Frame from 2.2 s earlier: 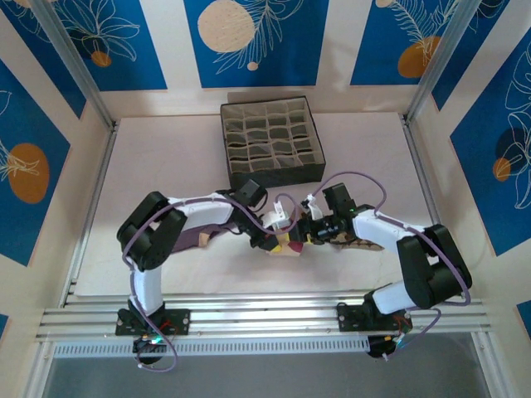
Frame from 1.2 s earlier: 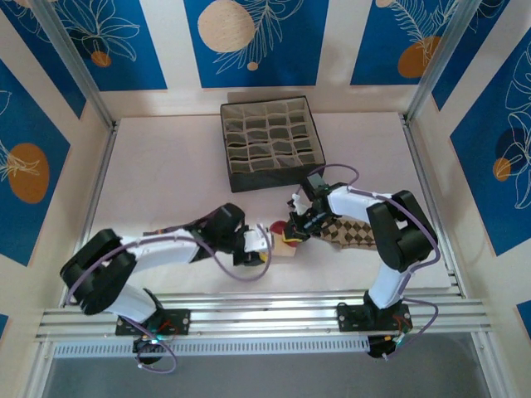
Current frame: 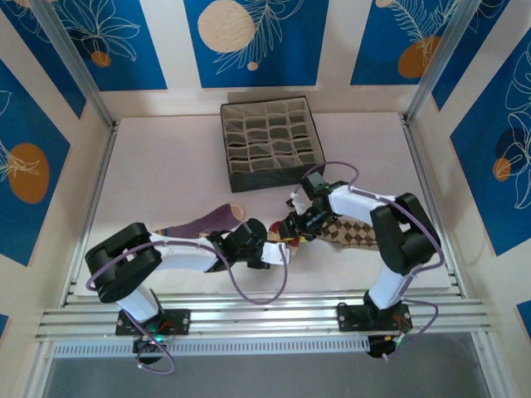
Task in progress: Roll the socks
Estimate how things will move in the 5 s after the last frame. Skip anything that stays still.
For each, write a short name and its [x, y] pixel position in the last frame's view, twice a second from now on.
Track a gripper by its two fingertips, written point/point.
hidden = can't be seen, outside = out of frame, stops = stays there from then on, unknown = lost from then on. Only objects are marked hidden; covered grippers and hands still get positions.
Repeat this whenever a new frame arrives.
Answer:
robot's left gripper: [277, 249]/[277, 250] [278, 248]/[278, 249] [278, 242]/[279, 247] [266, 242]/[268, 253] [270, 241]/[271, 258] [278, 244]/[278, 246] [280, 239]/[281, 240] [278, 235]/[278, 235] [268, 234]/[271, 239] [258, 240]/[261, 256] [264, 234]/[267, 252]
robot's right gripper: [281, 239]/[291, 241] [288, 238]/[299, 239] [284, 237]/[294, 238] [280, 236]/[285, 237] [280, 236]/[285, 237] [278, 237]/[288, 237] [284, 233]/[300, 234] [287, 230]/[301, 231] [278, 231]/[286, 232] [275, 235]/[283, 235] [275, 237]/[283, 237]

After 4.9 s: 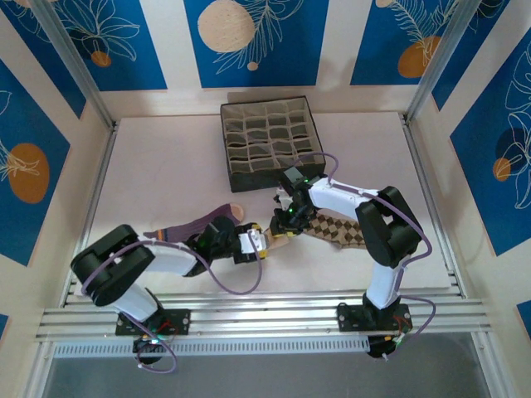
beige and red sock: [275, 238] [277, 239] [278, 241] [274, 243] [270, 244] [264, 243] [260, 237] [260, 230] [259, 224] [261, 216] [265, 169]
robot's left gripper: [262, 232]/[266, 249] [269, 243]/[269, 243] [269, 242]/[269, 244] [268, 244]/[269, 246] [266, 250]/[267, 251] [260, 245]/[261, 249] [253, 215]/[257, 229] [253, 211]/[255, 228] [257, 212]/[254, 229] [256, 218]/[256, 218] [259, 169]/[259, 169]
robot's right gripper: [275, 236]/[283, 236] [275, 239]/[289, 239] [282, 225]/[296, 217] [282, 256]/[287, 235] [280, 256]/[282, 235] [273, 250]/[274, 247] [276, 232]/[278, 228] [271, 226]/[273, 222] [263, 233]/[263, 228] [262, 231]/[264, 221] [289, 163]/[302, 160]

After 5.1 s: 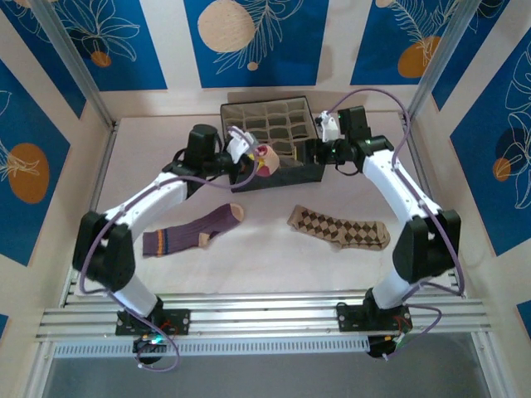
beige and red sock: [266, 160] [264, 146] [262, 148] [262, 154] stops
purple sock with striped cuff: [195, 232] [195, 232] [195, 232] [195, 232] [195, 232] [195, 232] [195, 232] [223, 234] [241, 235] stops
robot's left gripper: [261, 161]/[261, 161] [265, 140]/[265, 140] [259, 146]/[259, 146] [254, 151]/[263, 160] [240, 124]/[260, 141] [178, 167]/[201, 170] [185, 226]/[185, 226] [227, 232]/[227, 232] [214, 222]/[216, 222] [181, 229]/[183, 228] [207, 243]/[207, 243]
robot's right gripper: [298, 154]/[312, 154] [307, 151]/[321, 152] [307, 152]/[321, 153] [307, 151]/[322, 152] [306, 147]/[320, 147] [272, 175]/[287, 172] [264, 220]/[278, 216] [274, 230]/[289, 227] [257, 235]/[268, 231] [217, 257]/[227, 249] [255, 230]/[262, 228]

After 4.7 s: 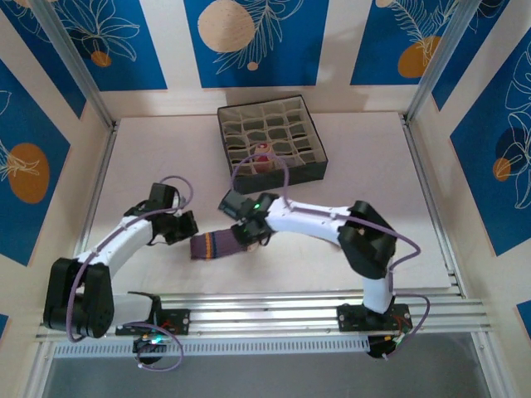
purple sock with striped cuff: [241, 234] [242, 236] [243, 238] [245, 240] [249, 236] [253, 233] [257, 230] [261, 225] stops
robot's left gripper: [195, 231]/[195, 231] [212, 244]/[212, 244] [217, 261]/[223, 259] [193, 246]/[199, 241] [192, 248]/[198, 244] [192, 244]/[198, 240] [224, 231]/[229, 233] [246, 250]/[250, 261] [255, 254]/[257, 264] [259, 257]/[260, 259] [264, 249]/[264, 250]
robot's right gripper: [243, 240]/[252, 235] [253, 231]/[259, 229] [251, 225]/[261, 220] [224, 271]/[231, 259] [222, 284]/[228, 271] [230, 273]/[230, 273] [256, 267]/[256, 267] [265, 265]/[265, 265] [267, 266]/[267, 266] [271, 264]/[276, 262] [274, 251]/[282, 250]

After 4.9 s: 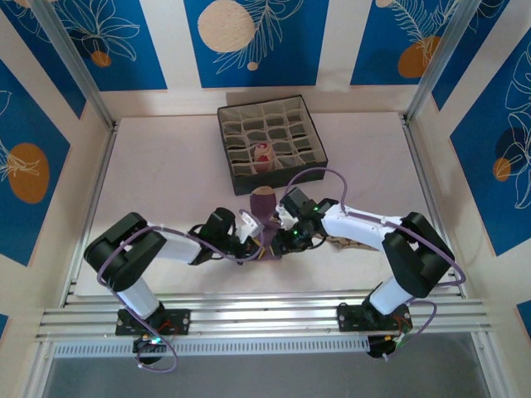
robot's left gripper: [263, 250]/[264, 251] [259, 248]/[261, 250] [261, 247]/[262, 257] [262, 255]/[261, 266] [272, 259]/[272, 259] [266, 265]/[266, 265] [264, 260]/[264, 260] [262, 251]/[262, 251] [262, 249]/[262, 249] [257, 246]/[259, 249] [259, 242]/[261, 252]
robot's right gripper: [275, 252]/[283, 251] [277, 251]/[280, 251] [277, 252]/[280, 252] [279, 253]/[281, 253] [284, 256]/[293, 255] [282, 251]/[286, 251] [272, 257]/[279, 258] [270, 255]/[278, 254] stops

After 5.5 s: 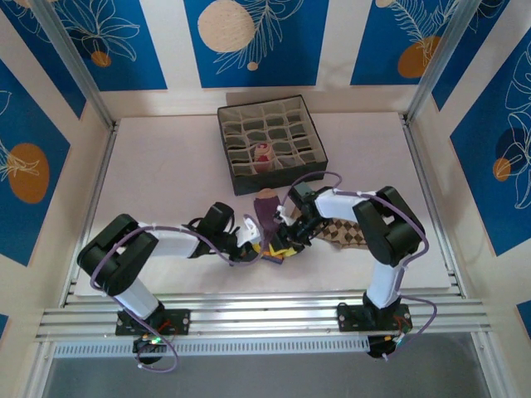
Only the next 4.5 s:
purple sock with striped cuff: [270, 227] [271, 228] [271, 227] [271, 226] [271, 228] [273, 230] [274, 233] [276, 234] stops
robot's left gripper: [262, 254]/[262, 254] [264, 258]/[264, 258] [267, 257]/[267, 257] [264, 246]/[265, 251] [264, 249]/[264, 258] [268, 254]/[267, 263] [272, 258]/[272, 258] stops
robot's right gripper: [273, 254]/[279, 255] [273, 255]/[281, 255] [278, 252]/[279, 252] [278, 252]/[279, 252] [278, 254]/[279, 254] [279, 254]/[280, 254] [279, 253]/[289, 255] [287, 243]/[291, 244] [280, 252]/[288, 254] [282, 257]/[286, 257]

